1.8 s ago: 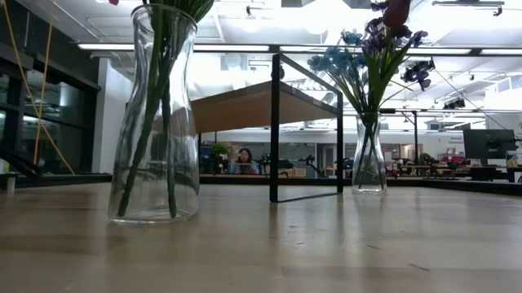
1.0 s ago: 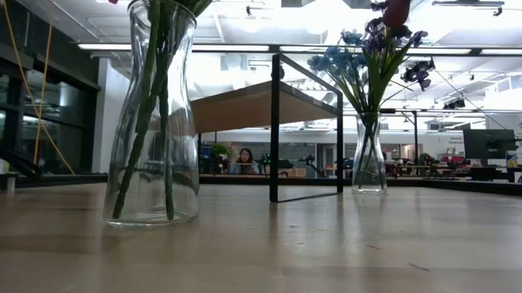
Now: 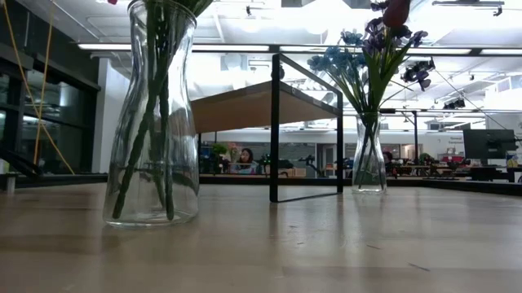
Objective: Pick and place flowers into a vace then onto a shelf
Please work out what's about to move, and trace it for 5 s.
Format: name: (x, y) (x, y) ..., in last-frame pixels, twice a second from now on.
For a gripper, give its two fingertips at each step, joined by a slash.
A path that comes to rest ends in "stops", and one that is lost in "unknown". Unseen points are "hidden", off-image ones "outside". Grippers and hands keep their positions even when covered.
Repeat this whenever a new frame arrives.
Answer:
long-stemmed artificial flower: (153, 85) (151, 102) (147, 104) stops
robot's left gripper: outside outside outside outside outside outside outside outside outside outside (66, 42)/outside

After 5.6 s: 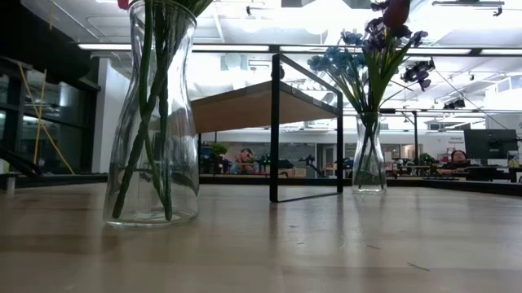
glass vase with red flowers: (153, 113) (153, 113) (153, 113) (153, 113) (153, 113) (153, 113) (154, 114) (156, 114) (158, 116) (163, 114) (169, 98)
long-stemmed artificial flower: (147, 104) (147, 104) (147, 104) (147, 104) (147, 104) (147, 104) (148, 104) (149, 105) (151, 105) (160, 103) (170, 89)
robot's left gripper: (89, 50)/outside (89, 48)/outside (104, 39)/outside (117, 38)/outside (112, 66)/outside (127, 70)/outside (142, 76)/(184, 20) (154, 94)/(202, 47) (171, 91)/(221, 47) (186, 98)/(225, 73) (196, 90)/(224, 70)

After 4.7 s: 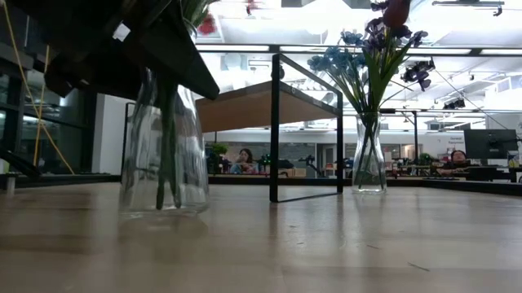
glass vase with red flowers: (166, 113) (172, 88) (193, 8) hidden hidden (197, 7) (206, 10) (223, 20) (212, 34) (201, 48) (191, 60)
long-stemmed artificial flower: (166, 102) (173, 80) (193, 8) hidden hidden (197, 5) (206, 8) (224, 16) (213, 27) (201, 37) (192, 47)
robot's left gripper: (194, 92)/(221, 73) (204, 65)/(233, 42) outside outside outside outside outside (230, 14)/(241, 9) (235, 46)/(246, 42) (204, 43)/(215, 38) (199, 58)/(210, 54)

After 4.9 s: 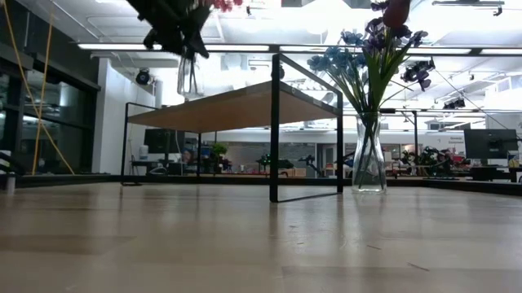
glass vase with red flowers: (192, 59) (188, 66) (186, 69) (184, 70) (181, 71) (181, 71) (181, 71) (181, 71) (184, 70) (188, 68) (193, 67)
long-stemmed artificial flower: (193, 46) (190, 51) (189, 53) (187, 54) (185, 55) (185, 55) (185, 55) (185, 55) (186, 54) (189, 53) (191, 51)
robot's left gripper: (199, 53)/(210, 49) (194, 66)/(206, 63) (191, 73)/(203, 70) (190, 77)/(203, 74) (188, 78)/(202, 76) (187, 79)/(202, 76) (186, 79)/(203, 77) (181, 75)/(203, 70) (186, 59)/(200, 42) (168, 62)/(182, 44) (154, 38)/(161, 10)

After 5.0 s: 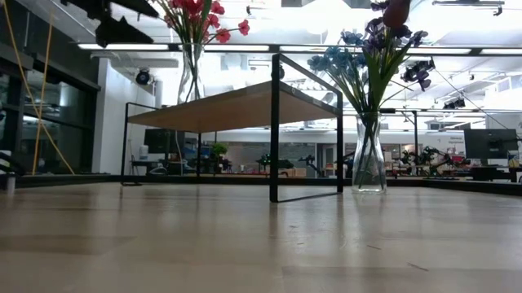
robot's left gripper: (154, 38)/(161, 10) (148, 21)/outside (148, 14)/outside stops
robot's right gripper: outside outside outside outside outside (475, 54)/(474, 65) (448, 92)/(449, 103) (422, 117)/(424, 126) (411, 111)/(411, 121) (399, 118)/(400, 127) (395, 128)/(395, 134)

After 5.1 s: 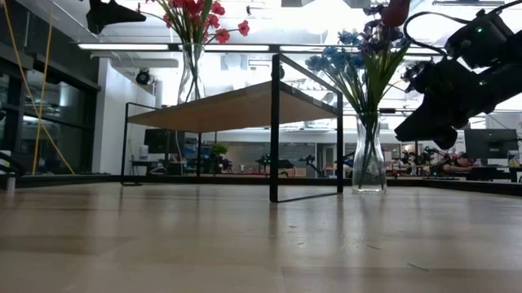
robot's right gripper: (395, 131)/(395, 137) (393, 134)/(395, 144) (403, 146)/(406, 157) (414, 151)/(418, 165) (449, 160)/(452, 178) (419, 151)/(425, 163) (396, 129)/(404, 141) (379, 130)/(387, 140) (366, 130)/(375, 138) (361, 132)/(370, 140) (359, 128)/(368, 136)

